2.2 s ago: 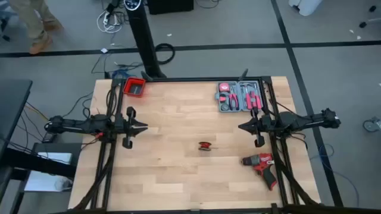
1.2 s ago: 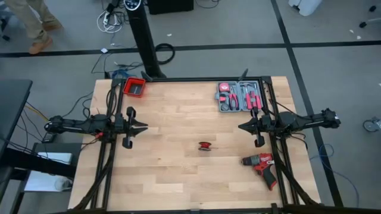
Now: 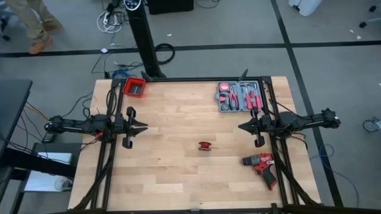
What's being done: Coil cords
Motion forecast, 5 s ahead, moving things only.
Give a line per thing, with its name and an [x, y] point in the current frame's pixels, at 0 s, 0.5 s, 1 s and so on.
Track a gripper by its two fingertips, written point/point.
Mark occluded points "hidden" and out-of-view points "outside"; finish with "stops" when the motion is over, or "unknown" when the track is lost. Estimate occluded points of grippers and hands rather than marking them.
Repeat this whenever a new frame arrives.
robot's left gripper: [148, 126]/[148, 129] [148, 126]/[147, 128] [145, 123]/[144, 125] [146, 118]/[146, 121] [155, 115]/[155, 118] [181, 123]/[181, 126] [193, 129]/[193, 131] [191, 145]/[191, 147] [193, 145]/[193, 148] [198, 149]/[198, 153] [197, 147]/[197, 152]
robot's right gripper: [239, 126]/[238, 126] [239, 125]/[239, 124] [241, 118]/[241, 118] [233, 120]/[233, 119] [224, 120]/[224, 120] [224, 130]/[224, 127] [216, 142]/[216, 137] [212, 145]/[212, 141] [209, 145]/[209, 140] [208, 148]/[208, 143] [208, 144]/[208, 143]

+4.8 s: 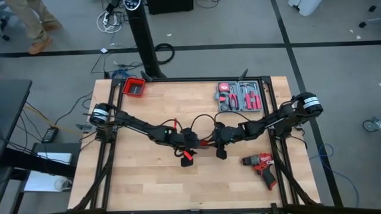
red spool of wire: [204, 145] [203, 145] [202, 144] [202, 144] [202, 143] [204, 139] [208, 134] [213, 132] [212, 139] [211, 147] [215, 152]
robot's left gripper: [197, 148]/[197, 153] [197, 146]/[197, 151] [197, 146]/[197, 151] [198, 146]/[199, 150] [198, 144]/[199, 149] [198, 143]/[198, 147] [201, 137]/[201, 142] [198, 128]/[199, 133] [196, 133]/[197, 138] [196, 135]/[196, 140] [196, 143]/[195, 149]
robot's right gripper: [208, 145]/[208, 142] [208, 144]/[208, 143] [206, 145]/[206, 142] [206, 143]/[206, 141] [207, 140]/[207, 140] [209, 138]/[209, 138] [215, 131]/[215, 131] [219, 129]/[219, 129] [214, 134]/[214, 134] [217, 143]/[217, 143] [219, 146]/[219, 146]

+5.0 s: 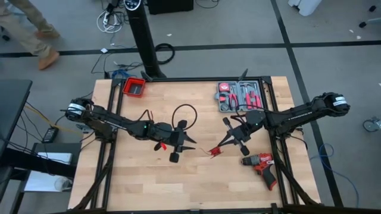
red spool of wire: [215, 152] [212, 146] [210, 145] [207, 144] [206, 143] [206, 142] [205, 138] [204, 130] [202, 122] [203, 127] [207, 123]
robot's left gripper: [196, 143]/[195, 149] [196, 140]/[196, 145] [196, 138]/[195, 144] [195, 137]/[195, 142] [195, 137]/[195, 142] [196, 138]/[196, 141] [196, 140]/[196, 140] [199, 138]/[199, 138] [202, 136]/[202, 136] [187, 130]/[187, 130] [185, 129]/[185, 129]
robot's right gripper: [219, 146]/[219, 146] [215, 140]/[215, 140] [212, 139]/[212, 139] [211, 139]/[211, 139] [211, 139]/[211, 139] [211, 139]/[211, 139] [210, 134]/[210, 134] [210, 124]/[210, 124] [208, 119]/[208, 119] [209, 126]/[209, 126] [214, 122]/[214, 122]

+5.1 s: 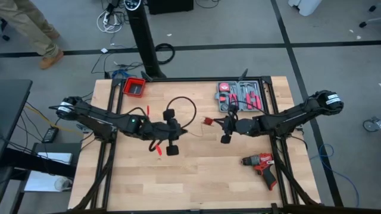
red spool of wire: [208, 121] [205, 112] [206, 129] [213, 123] [212, 104] [208, 103] [214, 108] [219, 115] [220, 127] [217, 116] [215, 106]
robot's left gripper: [188, 132]/[188, 132] [189, 145]/[189, 145] [170, 128]/[170, 128] [172, 120]/[172, 120] [190, 142]/[190, 142] [184, 146]/[184, 146] [174, 137]/[174, 137] [159, 136]/[159, 136] [164, 127]/[164, 127] [193, 129]/[193, 129] [196, 163]/[196, 163]
robot's right gripper: [214, 118]/[214, 118] [211, 107]/[211, 107] [212, 127]/[212, 127] [220, 124]/[220, 124] [219, 100]/[219, 100] [212, 103]/[212, 103] [223, 105]/[223, 105] [224, 122]/[224, 122] [226, 125]/[226, 125] [224, 124]/[224, 124] [222, 107]/[222, 107]

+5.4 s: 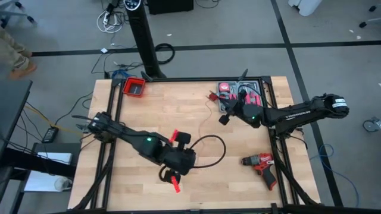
red spool of wire: [213, 97] [219, 92] [224, 89] [226, 91] [229, 91] [229, 99] [230, 106] [230, 107] [227, 108] [224, 107] [221, 108]
robot's left gripper: [189, 157]/[189, 157] [192, 155]/[192, 155] [216, 172]/[216, 172] [217, 176]/[217, 176] [216, 179]/[216, 179] [210, 171]/[210, 171] [196, 150]/[196, 150] [190, 141]/[192, 148] [203, 127]/[206, 134] [207, 124]/[210, 132] [208, 120]/[211, 128]
robot's right gripper: [219, 97]/[219, 97] [226, 91]/[226, 91] [229, 94]/[229, 94] [232, 93]/[232, 93] [236, 90]/[236, 90] [235, 101]/[235, 101] [237, 105]/[237, 105] [238, 106]/[238, 106] [234, 109]/[234, 109] [230, 106]/[230, 106] [226, 108]/[226, 108]

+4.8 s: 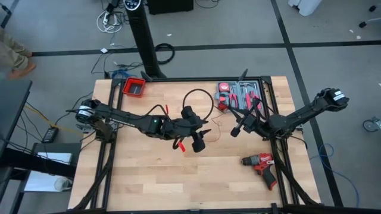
robot's left gripper: [208, 122]/[211, 129] [208, 118]/[211, 125] [208, 117]/[211, 125] [202, 118]/[203, 126] [205, 114]/[208, 122] [203, 114]/[205, 122] [206, 118]/[208, 126] [207, 116]/[209, 124] [206, 116]/[208, 124] [206, 118]/[208, 126] [209, 117]/[212, 124]

